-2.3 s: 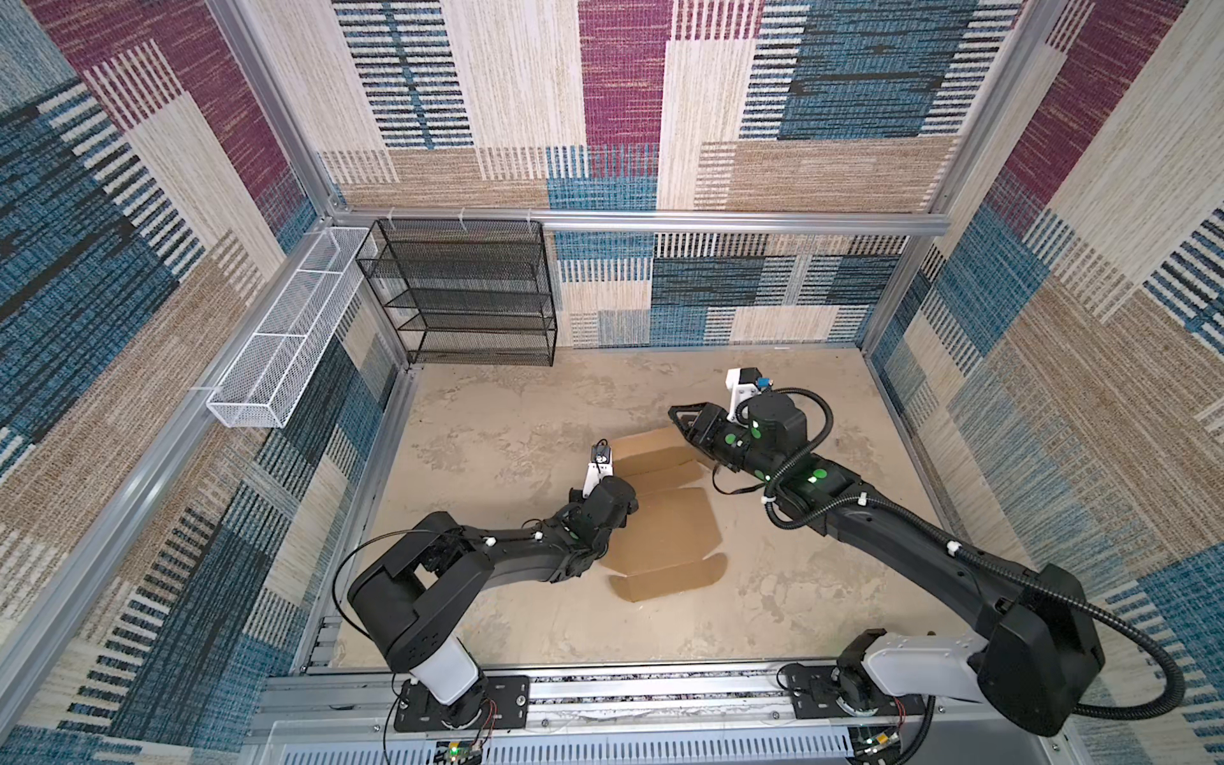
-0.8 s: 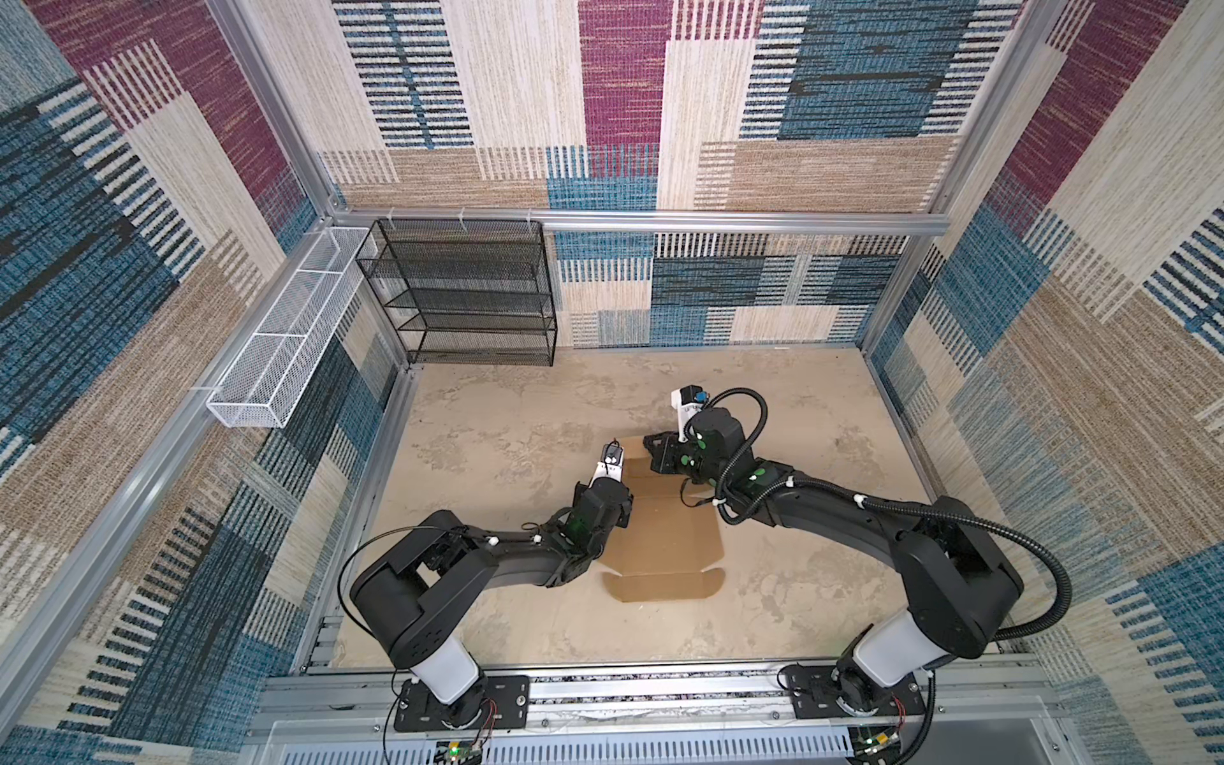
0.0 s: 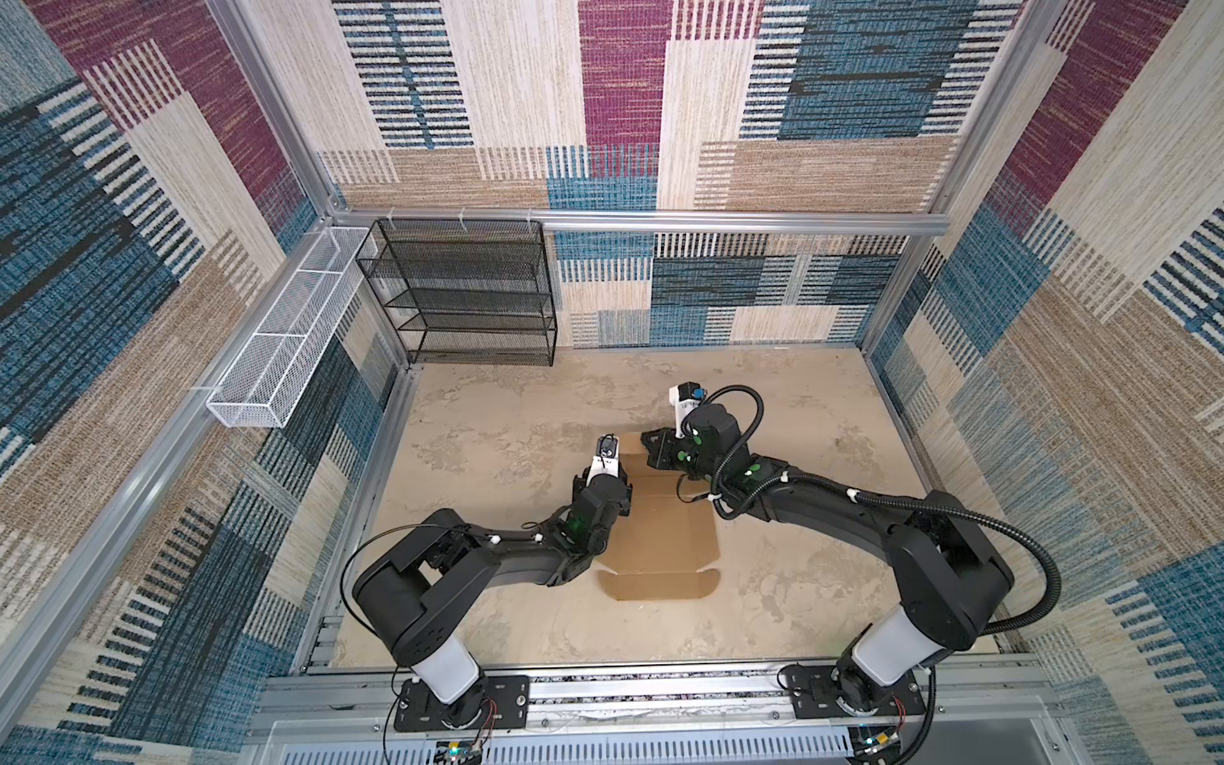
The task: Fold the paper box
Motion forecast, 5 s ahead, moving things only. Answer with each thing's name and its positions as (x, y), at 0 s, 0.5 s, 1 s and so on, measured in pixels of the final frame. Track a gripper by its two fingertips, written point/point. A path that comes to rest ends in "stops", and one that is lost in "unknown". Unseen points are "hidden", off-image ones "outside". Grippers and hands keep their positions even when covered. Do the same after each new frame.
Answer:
robot's right gripper: (642, 437)/(643, 437) (640, 436)/(641, 436) (639, 439)/(640, 439) (637, 438)/(641, 439) (633, 425)/(646, 426) (629, 427)/(642, 427) (657, 424)/(675, 422) (654, 426)/(673, 425) (677, 441)/(692, 440) (697, 457)/(703, 457) (675, 455)/(680, 455)

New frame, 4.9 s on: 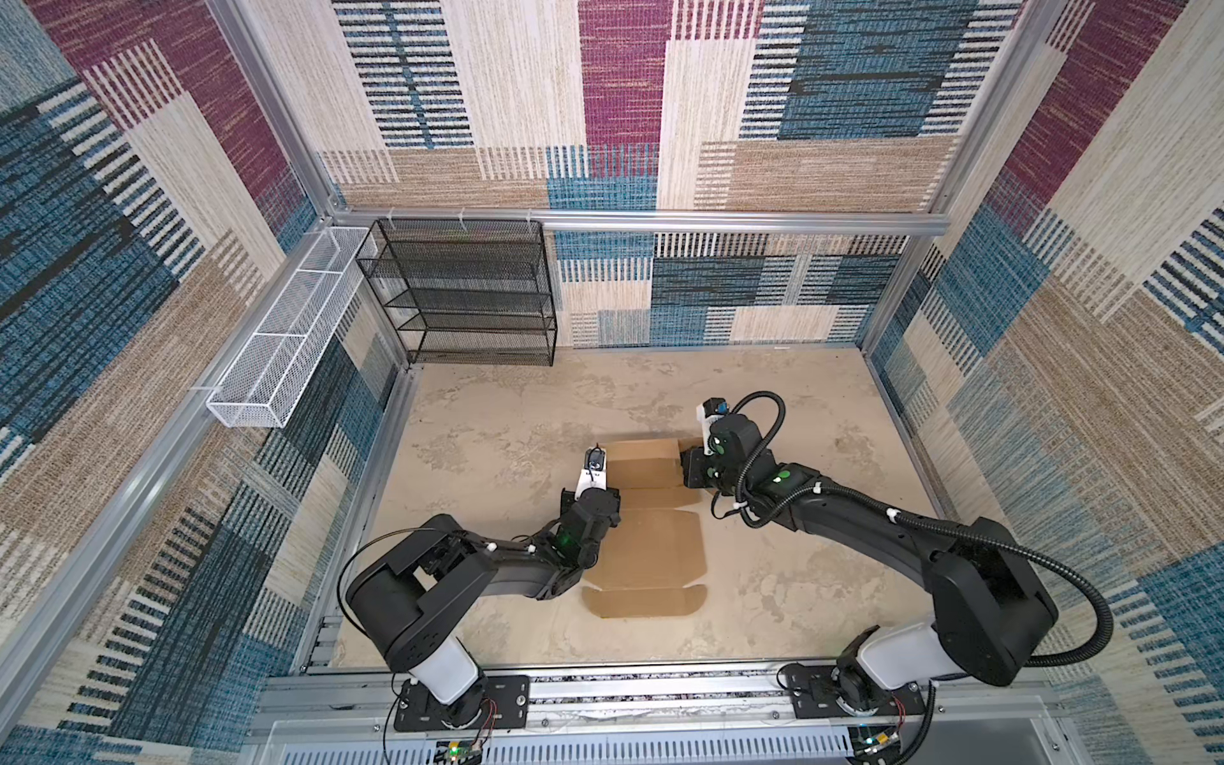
robot's right gripper: (679, 457)/(685, 457) (676, 463)/(682, 463) (686, 490)/(698, 490) (678, 498)/(702, 500) (673, 495)/(697, 498) (668, 492)/(691, 495) (652, 488)/(674, 488) (649, 487)/(670, 486) (705, 478)/(729, 478) (702, 466)/(724, 463) (697, 463)/(704, 461)

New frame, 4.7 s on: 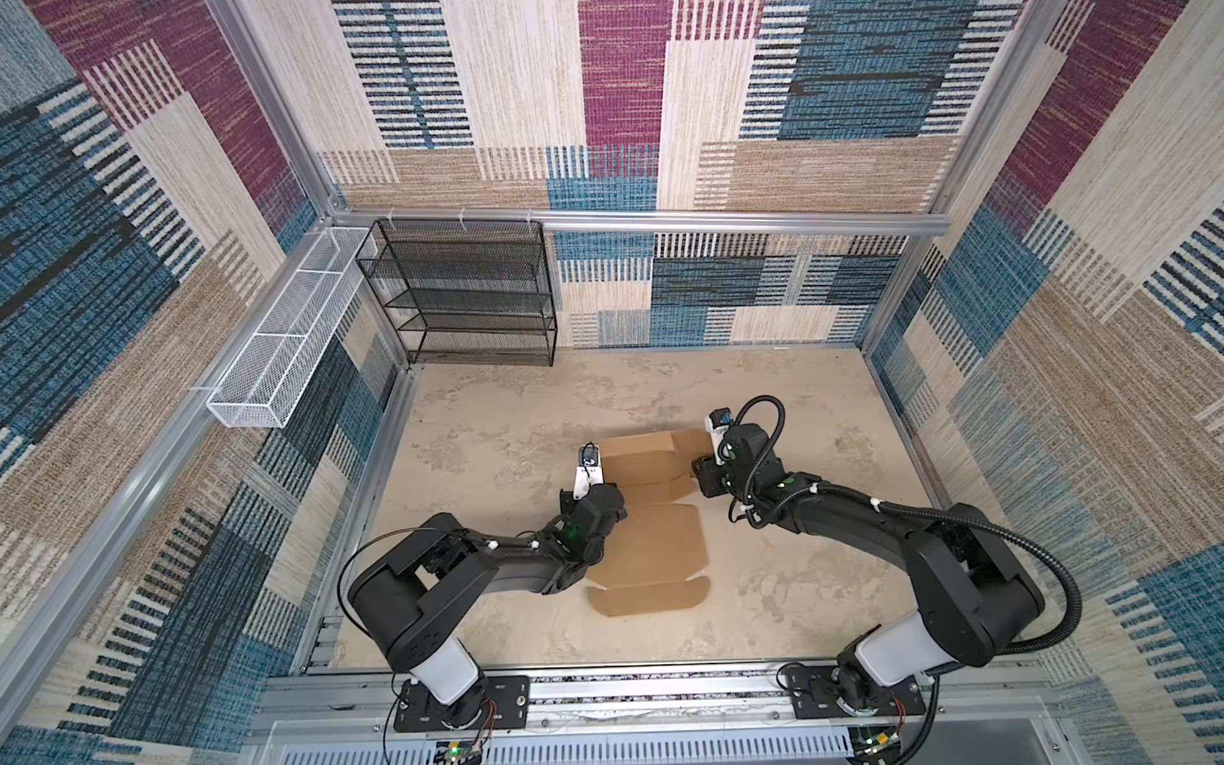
robot's right gripper: (694, 464)/(713, 460) (697, 460)/(701, 459) (682, 469)/(685, 468) (678, 482)/(681, 481) (675, 484)/(684, 481) (671, 487)/(690, 480) (675, 491)/(700, 482) (698, 487)/(727, 478) (713, 472)/(741, 467) (690, 466)/(714, 457) (673, 475)/(695, 464)

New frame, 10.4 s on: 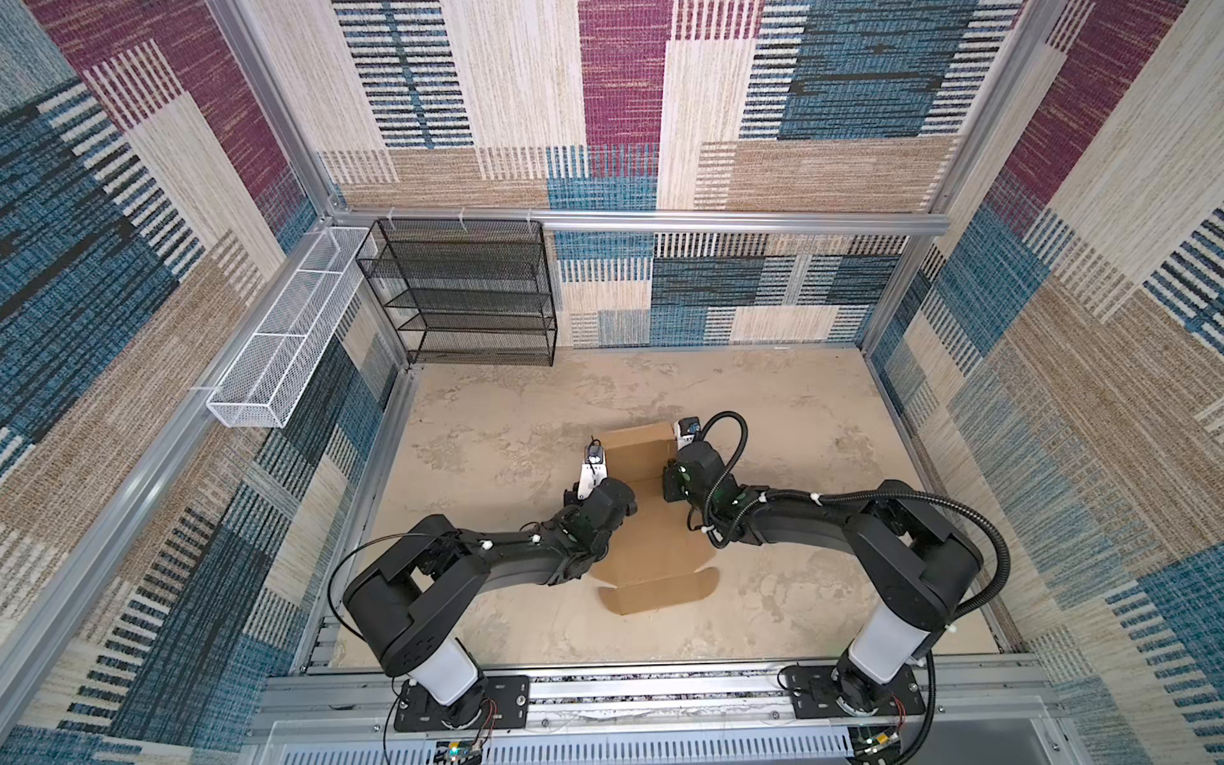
robot's left gripper: (590, 480)/(604, 481) (576, 482)/(610, 483) (559, 487)/(595, 484) (533, 486)/(571, 481) (514, 491)/(554, 485) (505, 497)/(546, 491) stops
robot's right gripper: (670, 463)/(674, 462) (668, 462)/(672, 461) (667, 460)/(670, 459) (666, 444)/(669, 443) (668, 459)/(670, 458) (677, 465)/(681, 465) (671, 466)/(680, 466) (666, 459)/(678, 458) (662, 458)/(681, 457) (654, 453)/(680, 451) (647, 427)/(674, 425)

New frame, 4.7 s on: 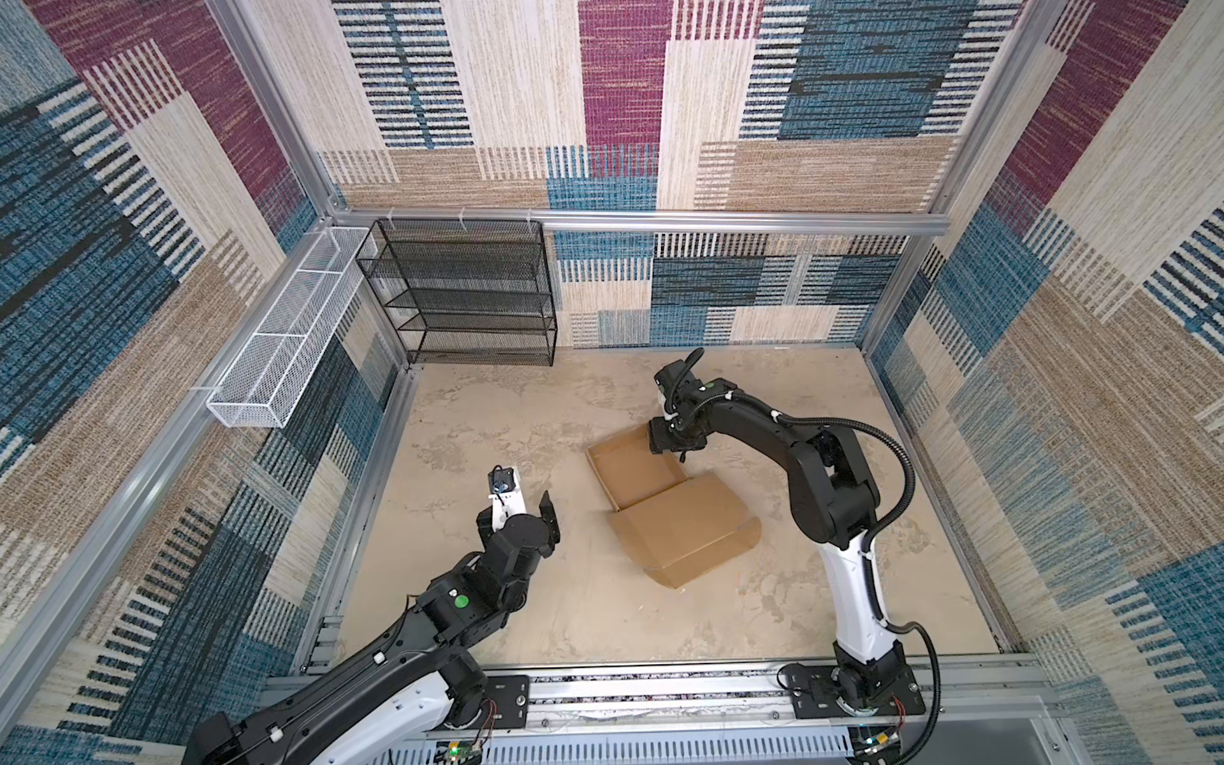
brown cardboard box: (667, 507) (667, 507) (667, 507) (667, 507) (666, 506) (659, 501) (646, 494) (625, 489) (612, 486) stops
robot's left gripper: (506, 499)/(546, 494) (521, 492)/(545, 489) (561, 507)/(562, 507) (585, 577)/(587, 577) (606, 595)/(607, 595) (626, 580)/(627, 579) (618, 554)/(628, 552) (585, 542)/(599, 538) (563, 541)/(577, 535) (561, 537)/(574, 532) (564, 530)/(578, 524)
robot's right gripper: (652, 447)/(679, 444) (648, 416)/(674, 413) (699, 438)/(726, 436) (748, 464)/(765, 466) (746, 495)/(760, 497) (722, 497)/(735, 497) (709, 489)/(721, 488) (692, 496)/(704, 494) (687, 491)/(701, 487) (680, 469)/(694, 463) (653, 474)/(662, 468)

